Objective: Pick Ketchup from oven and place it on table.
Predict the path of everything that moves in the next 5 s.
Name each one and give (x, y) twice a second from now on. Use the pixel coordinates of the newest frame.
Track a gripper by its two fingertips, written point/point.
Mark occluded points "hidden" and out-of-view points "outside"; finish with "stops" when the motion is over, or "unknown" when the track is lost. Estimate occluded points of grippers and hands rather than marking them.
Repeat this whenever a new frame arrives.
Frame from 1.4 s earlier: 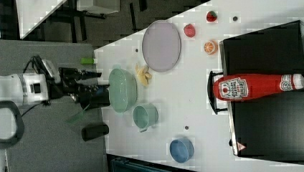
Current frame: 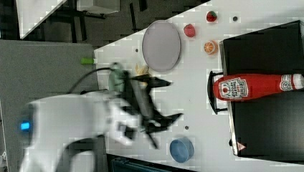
red ketchup bottle: (257, 86) (257, 86) (260, 87) (264, 88) (249, 84) (235, 80) (204, 79) (186, 83) (168, 88) (177, 90) (186, 94)
black robot gripper: (171, 83)/(183, 114) (220, 73)/(227, 105) (231, 73)/(236, 102) (237, 75)/(239, 101) (223, 72)/(226, 98) (207, 68)/(212, 94) (181, 71)/(187, 96) (167, 80)/(175, 100) (153, 88)/(163, 103) (163, 92)/(173, 105) (171, 92)/(181, 106)

